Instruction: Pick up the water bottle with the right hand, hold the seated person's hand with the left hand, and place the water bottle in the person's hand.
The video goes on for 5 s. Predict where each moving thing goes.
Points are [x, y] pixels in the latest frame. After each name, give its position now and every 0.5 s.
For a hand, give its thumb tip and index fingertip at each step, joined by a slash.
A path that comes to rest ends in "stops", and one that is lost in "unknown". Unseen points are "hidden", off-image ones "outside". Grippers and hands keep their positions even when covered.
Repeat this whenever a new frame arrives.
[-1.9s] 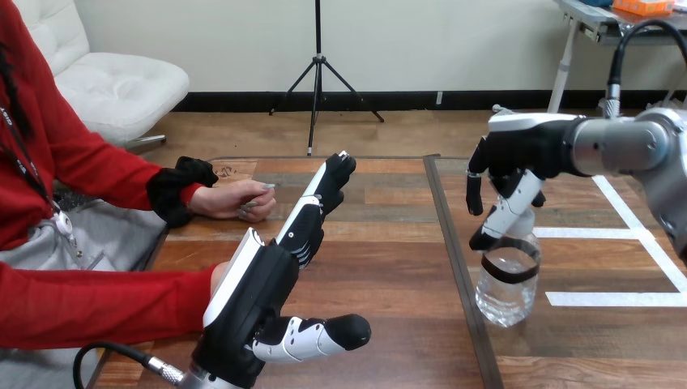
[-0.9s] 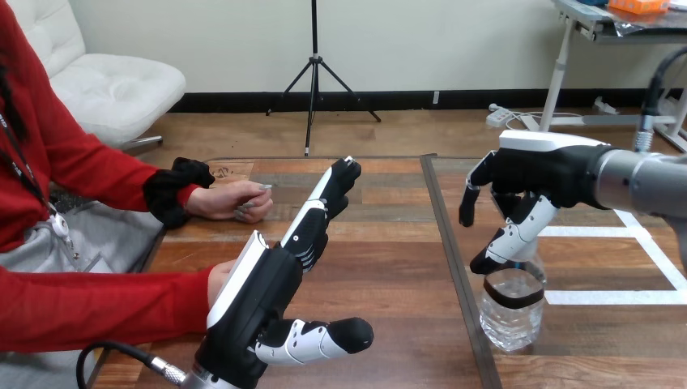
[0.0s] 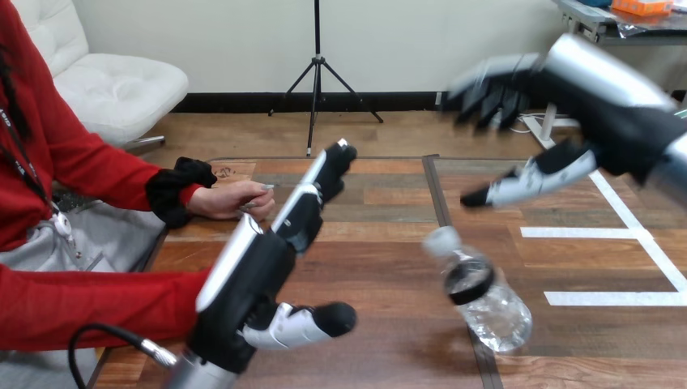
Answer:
clear water bottle with black band: [481, 292] [468, 316] [468, 316] [470, 316] [471, 316] [470, 316] [470, 315] [469, 311] [468, 302] [461, 288] [455, 280]
left robot hand: [352, 317]/[349, 145] [326, 309]/[327, 134] [313, 316]/[315, 136] [312, 320]/[313, 136] [311, 322]/[312, 136] [313, 321]/[314, 138] [316, 321]/[317, 139] [315, 324]/[316, 144] [314, 326]/[316, 145] [312, 325]/[314, 139] [312, 326]/[313, 134]
right robot hand: [464, 201]/[441, 104] [468, 168]/[467, 33] [462, 193]/[481, 67] [447, 209]/[473, 82] [434, 224]/[464, 99] [429, 245]/[452, 131] [433, 289]/[450, 201] [433, 304]/[451, 229] [431, 303]/[454, 236] [427, 300]/[451, 233] [422, 304]/[447, 235]

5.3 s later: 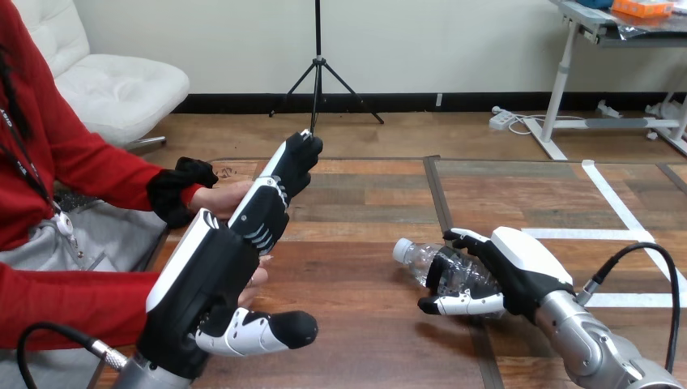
clear water bottle with black band: [453, 278] [453, 279] [452, 278] [452, 276] [452, 273] [455, 274] [464, 278] [471, 280] [469, 280] [459, 273] [448, 261]
left robot hand: [313, 328]/[315, 134] [314, 329]/[315, 139] [315, 328]/[315, 139] [316, 326]/[315, 136] [317, 325]/[317, 132] [316, 324]/[316, 131] [314, 322]/[312, 131] [307, 318]/[302, 134] [310, 315]/[299, 141] [307, 311]/[292, 146] [304, 312]/[287, 150]
right robot hand: [420, 305]/[444, 235] [423, 300]/[444, 246] [431, 300]/[449, 250] [437, 300]/[451, 250] [439, 298]/[452, 247] [441, 300]/[456, 249] [443, 304]/[463, 253] [443, 299]/[470, 253] [438, 296]/[469, 252] [428, 284]/[464, 246] [421, 269]/[458, 237]

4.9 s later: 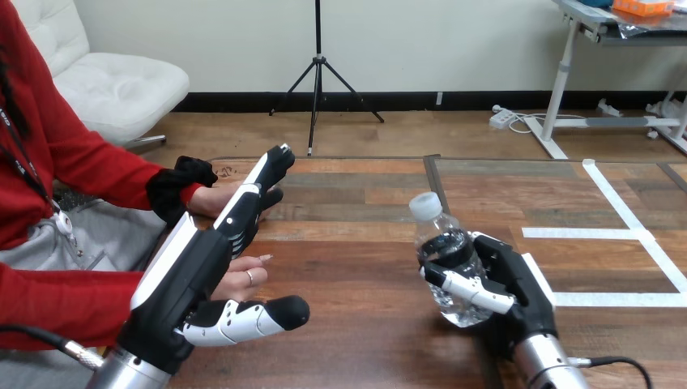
clear water bottle with black band: [450, 262] [442, 256] [437, 249] [433, 243] [427, 243] [425, 244] [428, 243] [430, 244] [430, 246] stops
left robot hand: [306, 311]/[289, 148] [297, 317]/[280, 158] [275, 321]/[259, 174] [253, 336]/[246, 191] [230, 342]/[235, 205] [207, 343]/[220, 212] [194, 346]/[213, 222] [188, 349]/[210, 231] [185, 351]/[207, 239] [182, 353]/[205, 247] [180, 355]/[202, 255]
right robot hand: [423, 271]/[459, 239] [414, 260]/[453, 231] [412, 257]/[449, 225] [409, 253]/[445, 219] [403, 253]/[441, 217] [401, 256]/[439, 216] [404, 257]/[442, 214] [405, 260]/[444, 212] [405, 265]/[444, 211] [405, 270]/[443, 211] [405, 275]/[442, 211]

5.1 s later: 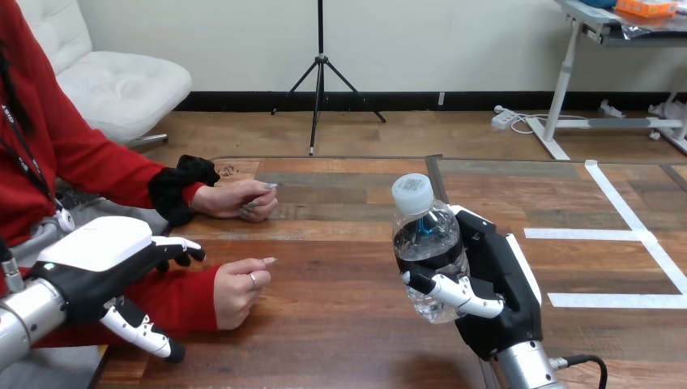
left robot hand: [179, 356]/[202, 257] [175, 350]/[196, 266] [172, 345]/[193, 273] [173, 346]/[192, 283] [179, 346]/[196, 286] [184, 345]/[199, 288] [194, 345]/[210, 283] [202, 342]/[220, 258] [207, 341]/[226, 239] [203, 346]/[217, 242] [199, 351]/[208, 244]

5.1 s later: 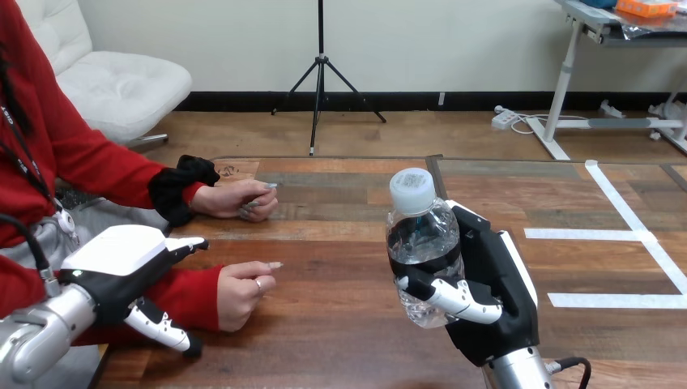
left robot hand: [199, 352]/[206, 245] [203, 341]/[208, 240] [206, 329]/[209, 234] [210, 324]/[215, 236] [210, 323]/[225, 248] [210, 324]/[226, 254] [210, 324]/[226, 256] [210, 325]/[225, 259] [210, 328]/[224, 263] [210, 330]/[223, 266] [210, 336]/[224, 271]
person's right hand with ring: [280, 265]/[267, 283] [286, 267]/[271, 284] [293, 268]/[275, 285] [297, 269]/[278, 284] [298, 269]/[281, 284] [300, 269]/[282, 284] [301, 270]/[283, 285] [302, 271]/[284, 286] [302, 271]/[284, 286] [302, 271]/[284, 287] [303, 274]/[286, 292]

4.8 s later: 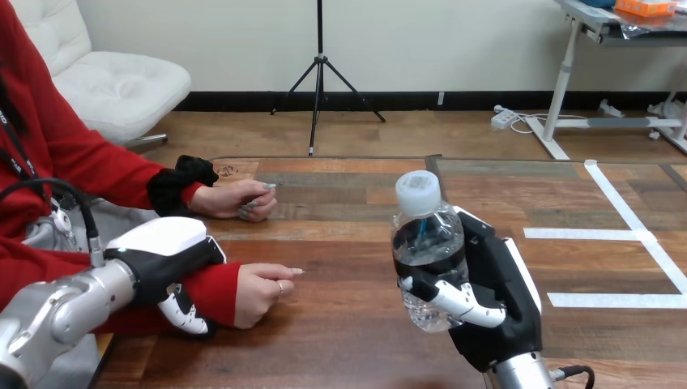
clear water bottle with black band: [429, 254] [408, 257] [390, 260] [374, 271] [360, 285] [350, 295] [341, 304] [336, 308] stops
left robot hand: [209, 331]/[222, 269] [211, 343]/[227, 275] [215, 356]/[232, 282] [224, 364]/[239, 281] [228, 353]/[240, 272] [233, 339]/[244, 256] [239, 326]/[249, 240] [242, 326]/[250, 241] [243, 329]/[249, 244] stops
right robot hand: [401, 282]/[442, 211] [385, 285]/[425, 215] [368, 283]/[404, 220] [351, 292]/[387, 233] [336, 305]/[371, 247] [326, 317]/[359, 257] [317, 328]/[348, 265] [305, 334]/[343, 270] stops
person's right hand with ring: [302, 271]/[284, 287] [304, 278]/[288, 299] [305, 277]/[315, 313] [310, 273]/[331, 326] [315, 260]/[334, 317] [319, 246]/[335, 297] [323, 232]/[336, 275] [312, 253]/[347, 260] [312, 253]/[337, 248] [311, 251]/[333, 243] [310, 249]/[330, 239]

